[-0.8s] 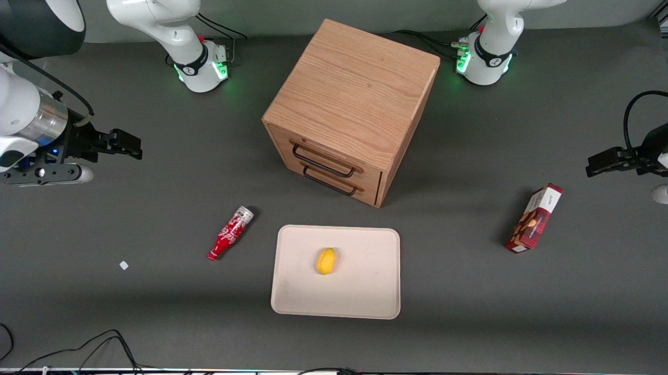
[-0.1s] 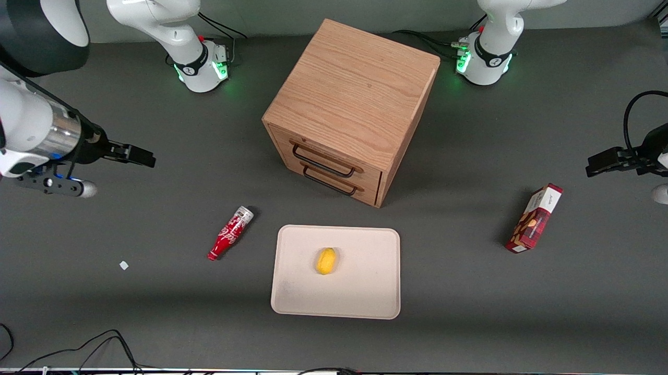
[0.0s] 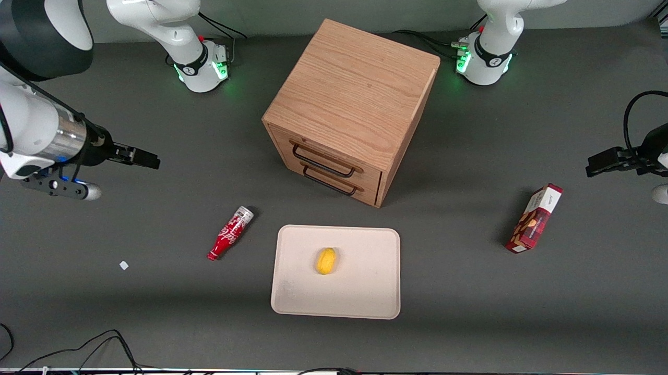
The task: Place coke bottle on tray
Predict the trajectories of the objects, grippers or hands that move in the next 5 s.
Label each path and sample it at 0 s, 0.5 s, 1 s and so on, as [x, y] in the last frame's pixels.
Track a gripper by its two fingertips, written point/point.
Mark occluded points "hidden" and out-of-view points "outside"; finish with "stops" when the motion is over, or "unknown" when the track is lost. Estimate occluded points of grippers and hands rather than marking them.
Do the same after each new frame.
red coke bottle: [232, 231] [232, 231] [232, 231] [232, 231] [232, 231] [232, 231] [232, 233] [231, 234] [214, 215] [179, 193] [181, 199]
gripper: [121, 157]/[156, 164] [172, 182]/[201, 195] [202, 200]/[226, 215] [214, 214]/[235, 230] [222, 221]/[241, 236] [223, 225]/[242, 239] [227, 229]/[239, 238] [226, 230]/[238, 239] [211, 213]/[224, 222] [171, 186]/[187, 197] [168, 190]/[185, 200]

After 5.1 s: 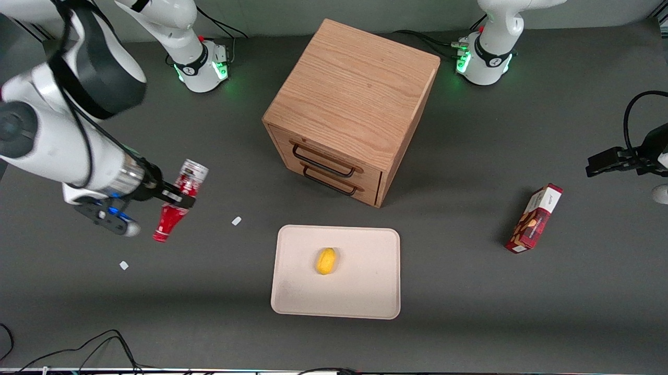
red coke bottle: [182, 200] [254, 236] [279, 268] [284, 271] stops
gripper: [175, 194]/[192, 203] [245, 234]/[263, 240] [270, 262]/[287, 264] [277, 269]/[293, 270] [276, 269]/[293, 270] [269, 270]/[298, 270] [259, 262]/[289, 263] [215, 231]/[247, 232] [152, 204]/[187, 204] [141, 181]/[178, 180] [117, 158]/[154, 156]

